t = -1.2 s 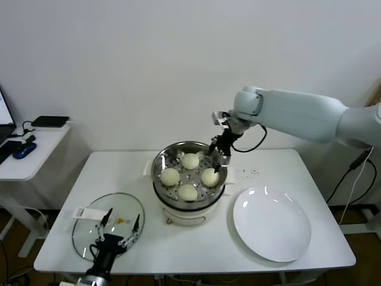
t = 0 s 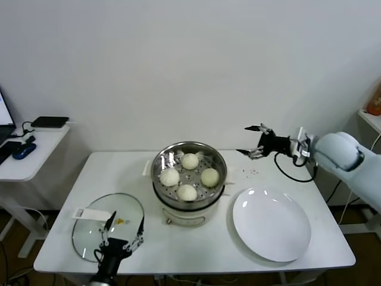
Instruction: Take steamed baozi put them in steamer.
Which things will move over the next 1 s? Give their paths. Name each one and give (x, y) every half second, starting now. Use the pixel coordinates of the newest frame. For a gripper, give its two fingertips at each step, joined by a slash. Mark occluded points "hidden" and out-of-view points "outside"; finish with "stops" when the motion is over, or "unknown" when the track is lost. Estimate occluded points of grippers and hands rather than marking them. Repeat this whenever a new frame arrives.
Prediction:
robot's left gripper: (115, 209)/(142, 215) (112, 209)/(140, 214) (107, 208)/(135, 211)
robot's right gripper: (246, 130)/(238, 152) (252, 124)/(234, 140) (269, 153)/(246, 162)

